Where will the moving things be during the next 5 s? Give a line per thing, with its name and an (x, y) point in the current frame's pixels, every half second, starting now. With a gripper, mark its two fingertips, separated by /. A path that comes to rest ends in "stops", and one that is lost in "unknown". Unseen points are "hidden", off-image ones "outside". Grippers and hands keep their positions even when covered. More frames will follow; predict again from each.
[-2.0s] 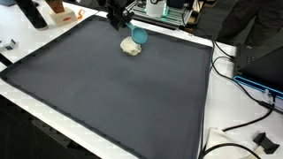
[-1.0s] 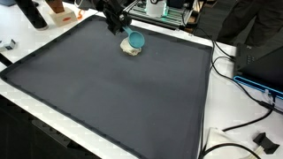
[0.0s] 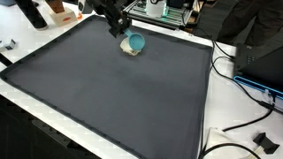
teal measuring scoop: (134, 39) (136, 35) (135, 23) (134, 11) (132, 4) (129, 1) (126, 1) (124, 1) (122, 1) (125, 8) (126, 15)
gripper: (126, 35)/(127, 30) (127, 31)/(128, 26) (125, 21)/(125, 16) (126, 3)/outside outside outside outside outside outside outside (117, 5)/(121, 4)

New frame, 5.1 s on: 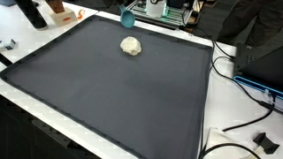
teal measuring scoop: (126, 16) (132, 19) (131, 26) (130, 33) (128, 39) (129, 46) (129, 47) (130, 44) (131, 42) stops
gripper: (117, 6)/(122, 5) (122, 13)/(128, 8) (122, 22)/(127, 15) (119, 30)/(122, 23) (119, 36)/(122, 30) (119, 43)/(122, 38) (119, 44)/(122, 40) (120, 42)/(124, 37) (121, 41)/(124, 35) stops

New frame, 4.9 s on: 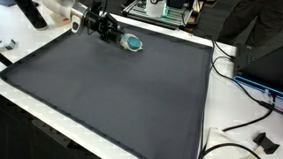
teal measuring scoop: (132, 42) (131, 42) (131, 42) (128, 37) (131, 26) (135, 14) (135, 12) (134, 10) (129, 10) (119, 11) (106, 11)
gripper: (121, 41)/(124, 34) (121, 42)/(124, 35) (121, 41)/(124, 35) (117, 35)/(122, 29) (120, 22)/(126, 16) (123, 7)/(130, 3) outside outside outside outside/(119, 3) outside/(107, 7)

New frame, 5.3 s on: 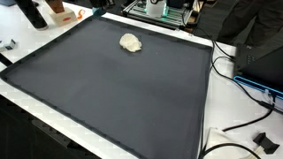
teal measuring scoop: (99, 11) (98, 11) hidden hidden hidden (101, 20) (104, 23) (106, 25) (108, 27) (115, 29) (125, 28)
gripper: outside/(102, 9) (98, 1)/(101, 12) (98, 4)/(100, 15) (100, 10)/(102, 20) (102, 13)/(104, 23) (105, 16)/(108, 26) (108, 17)/(112, 27) (111, 19)/(116, 29) (111, 19)/(118, 28) (115, 19)/(125, 26) (122, 17)/(133, 20)

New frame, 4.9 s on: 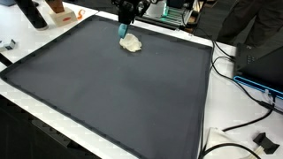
teal measuring scoop: (123, 29) (130, 26) (131, 26) (131, 26) (132, 26) (134, 30) (134, 32) (132, 33) (131, 33) (129, 34) (125, 33)
gripper: (121, 17)/(132, 22) (124, 15)/(135, 15) (120, 15)/(129, 13) (120, 16)/(126, 13) (122, 20)/(126, 16) (124, 24)/(127, 20) (125, 27)/(125, 24) (124, 28)/(123, 26) (123, 28)/(121, 27) (123, 27)/(119, 27) (118, 27)/(114, 28)

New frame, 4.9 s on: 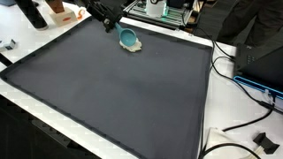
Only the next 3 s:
teal measuring scoop: (126, 34) (123, 28) (121, 21) (119, 14) (120, 5) (123, 3) (124, 2)
gripper: (120, 27)/(115, 28) (116, 23)/(111, 25) (114, 11)/(110, 14) outside/(113, 1) outside outside outside

